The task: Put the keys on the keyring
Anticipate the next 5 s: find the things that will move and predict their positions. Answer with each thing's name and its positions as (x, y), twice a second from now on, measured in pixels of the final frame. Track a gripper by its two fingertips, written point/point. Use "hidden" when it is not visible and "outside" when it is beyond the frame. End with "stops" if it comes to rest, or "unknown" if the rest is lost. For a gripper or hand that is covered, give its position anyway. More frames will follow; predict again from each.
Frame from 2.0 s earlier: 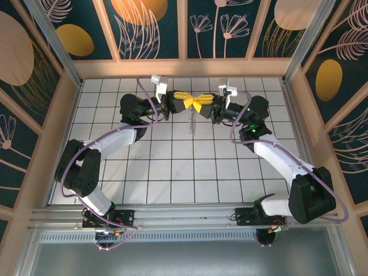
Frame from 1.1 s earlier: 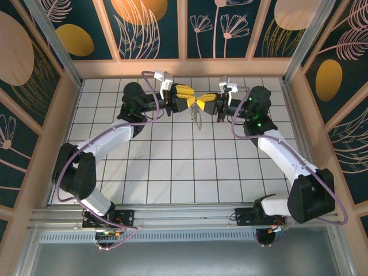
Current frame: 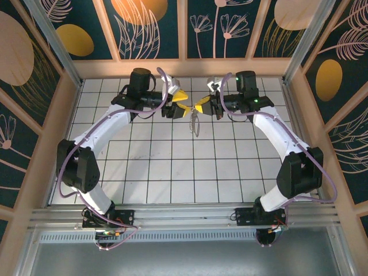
robot's left gripper: (187, 98)/(190, 109) (190, 100)/(191, 110) (191, 104)/(191, 110) (192, 108)/(192, 110) (194, 106)/(194, 111) (193, 105)/(193, 111) (193, 106)/(193, 109) (192, 107)/(192, 107) (192, 106)/(192, 106) (191, 98)/(191, 98) (190, 96)/(190, 96)
robot's right gripper: (196, 107)/(196, 107) (194, 109)/(194, 109) (193, 109)/(193, 109) (193, 108)/(193, 108) (193, 108)/(193, 108) (193, 108)/(193, 108) (193, 107)/(193, 107) (194, 107)/(194, 107) (193, 106)/(194, 103) (206, 103)/(210, 97) (205, 103)/(210, 97)

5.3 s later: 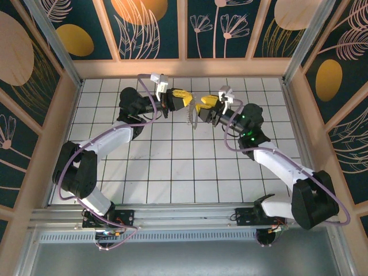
metal keyring plate with small rings: (192, 114) (191, 117) (189, 119) (192, 118) (193, 118) (199, 118) (198, 117) stops
key with green tag: (194, 103) (195, 103) (197, 102) (197, 108) (198, 110) (198, 110) (198, 111) (198, 112) (201, 113) (200, 110) (199, 107)
robot's left gripper: (191, 97)/(191, 97) (192, 98)/(192, 98) (193, 99)/(193, 99) (195, 103)/(195, 103) (195, 106)/(195, 106) (195, 106)/(195, 106) (195, 106)/(195, 106) (196, 106)/(196, 106) (196, 106)/(196, 106) (196, 104)/(196, 104) (196, 102)/(196, 102)
robot's right gripper: (197, 105)/(202, 99) (190, 100)/(193, 97) (193, 106)/(197, 101) (210, 104)/(215, 99) (202, 105)/(206, 99) (199, 106)/(200, 102) (197, 105)/(197, 105) (196, 108)/(198, 102) (208, 111)/(213, 106) (212, 112)/(218, 108) (214, 116)/(221, 113)

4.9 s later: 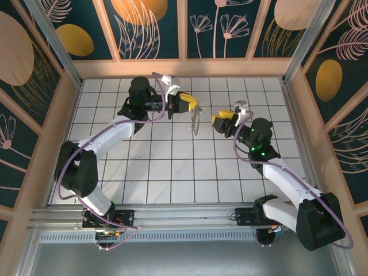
key with green tag: (200, 108) (199, 104) (198, 104) (198, 105) (198, 106) (198, 106) (199, 106) (201, 104) (201, 101) stops
robot's right gripper: (214, 115)/(220, 112) (215, 115)/(222, 112) (211, 118)/(217, 114) (205, 120)/(212, 117) (201, 118)/(208, 114) (196, 111)/(202, 106) (196, 108)/(196, 108) (199, 107)/(199, 107) (201, 104)/(201, 104) (195, 103)/(196, 103) (200, 104)/(200, 104)

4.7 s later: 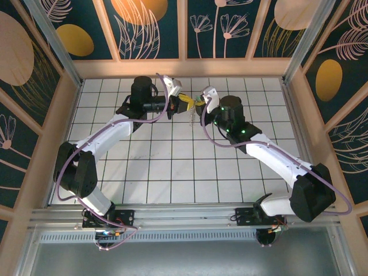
metal keyring plate with small rings: (193, 114) (195, 116) (192, 115) (192, 111) (195, 108) (186, 111) (187, 119) (188, 124) stops
key with green tag: (198, 99) (200, 99) (200, 98) (200, 95) (198, 92) hidden hidden hidden (198, 145) stops
robot's left gripper: (193, 102)/(193, 102) (194, 102)/(194, 102) (193, 102)/(193, 102) (190, 98)/(193, 101) (173, 86)/(182, 92) (168, 83)/(177, 89) (168, 83)/(178, 89) (169, 84)/(179, 90) (167, 84)/(182, 92) (142, 88)/(162, 94) (110, 109)/(132, 109)
robot's right gripper: (197, 104)/(197, 104) (200, 104)/(200, 104) (196, 102)/(196, 102) (200, 98)/(200, 98) (198, 96)/(198, 96) (189, 103)/(189, 102) (201, 131)/(201, 131) (200, 139)/(200, 139) (198, 133)/(213, 130) (228, 108)/(248, 110) (264, 112)/(284, 121)

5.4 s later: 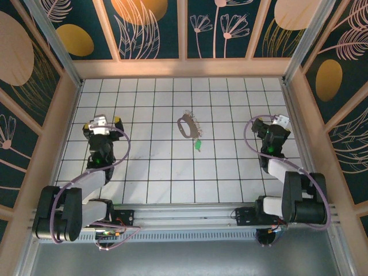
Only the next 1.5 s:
robot's left gripper: (93, 122)/(115, 118) (98, 129)/(119, 126) (99, 125)/(119, 122) (99, 125)/(120, 123)
robot's right gripper: (262, 119)/(281, 127) (252, 124)/(271, 129) (247, 125)/(266, 127) (247, 125)/(266, 127)

